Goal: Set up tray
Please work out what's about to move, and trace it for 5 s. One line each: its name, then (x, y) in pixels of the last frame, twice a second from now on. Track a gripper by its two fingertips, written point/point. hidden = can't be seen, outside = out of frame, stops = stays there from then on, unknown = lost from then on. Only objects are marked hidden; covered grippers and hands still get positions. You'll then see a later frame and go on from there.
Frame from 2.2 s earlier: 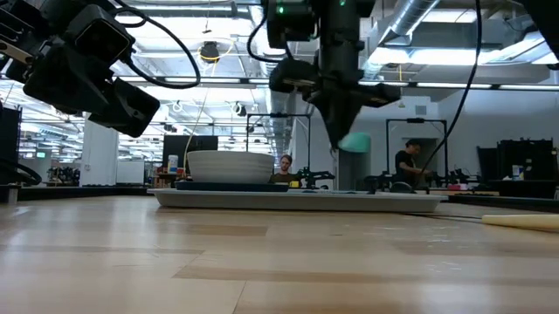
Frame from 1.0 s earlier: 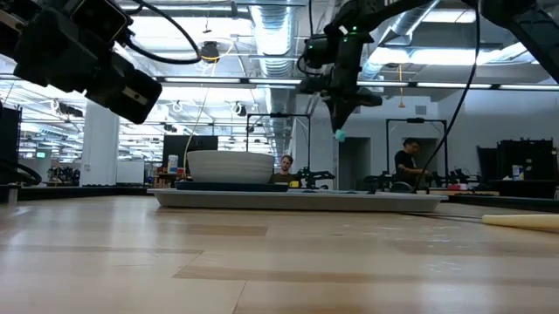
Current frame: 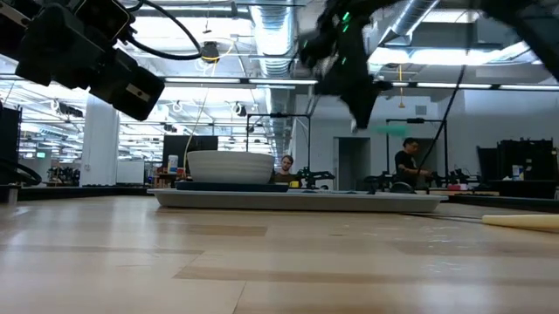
teal-handled utensil: (383, 130) (360, 149) (338, 168) (329, 182) (331, 185) (331, 187) (330, 187) (329, 187) (327, 190) stops
robot's right gripper: (363, 131)/(363, 131) (359, 137)/(359, 137) (328, 152)/(328, 152) (317, 177)/(317, 177) (323, 178)/(323, 178) (327, 185)/(327, 185) (324, 184)/(324, 184) (320, 184)/(320, 184) (322, 184)/(322, 184) (320, 196)/(320, 196) (319, 195)/(321, 195)

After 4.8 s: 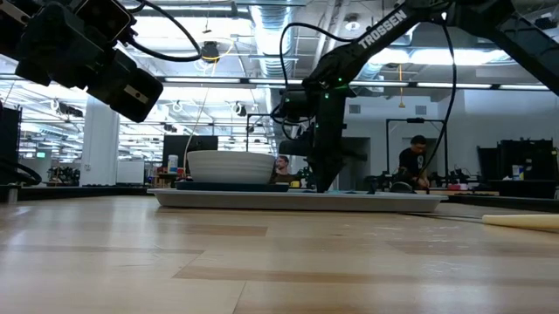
wooden-handled knife: (496, 221) (496, 221) (496, 221) (496, 221) (496, 221) (496, 221) (496, 221) (496, 221) (496, 221) (496, 220) (490, 209)
robot's left gripper: (120, 71)/(99, 57) (120, 71)/(99, 57) (120, 72)/(99, 57) (131, 78)/(112, 64) (148, 88)/(132, 78) (153, 86)/(137, 79) (165, 90)/(151, 86) (166, 91)/(152, 87) stops
robot's right gripper: (321, 195)/(321, 195) (316, 195)/(321, 195) (312, 189)/(318, 190) (354, 124)/(358, 125) (428, 148)/(431, 151) (476, 191)/(479, 194) (486, 199)/(497, 208) (509, 231)/(521, 235) (515, 235)/(527, 236) (526, 236)/(528, 236) (500, 212)/(501, 213)

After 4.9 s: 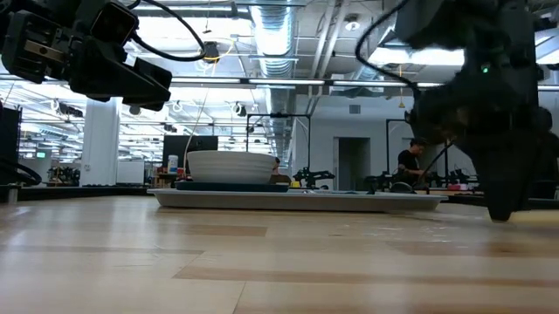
wooden-handled knife: (493, 215) (474, 186) (435, 173) (389, 171) (363, 185) (363, 192) stops
robot's left gripper: (166, 95)/(152, 91) (165, 95)/(152, 91) (166, 95)/(152, 91) (167, 95)/(153, 91) (164, 100)/(151, 96) (161, 106)/(148, 102) (161, 106)/(148, 102) (159, 111)/(145, 107) stops
robot's right gripper: (506, 220)/(508, 220) (471, 185)/(473, 186) (415, 168)/(416, 168) (374, 171)/(375, 171) (349, 190)/(351, 190) (349, 192)/(351, 193) (357, 193)/(359, 193) (353, 193)/(359, 194) (351, 192)/(359, 193) (385, 110)/(390, 109) (429, 85)/(432, 83)

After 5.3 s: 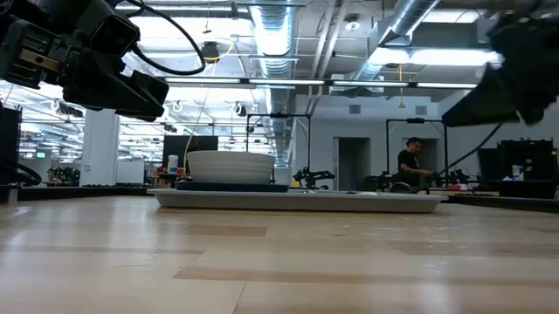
robot's right gripper: (443, 118)/(447, 121) outside/(470, 2) (527, 44)/(505, 56) (461, 136)/(453, 141) (469, 135)/(460, 141) stops

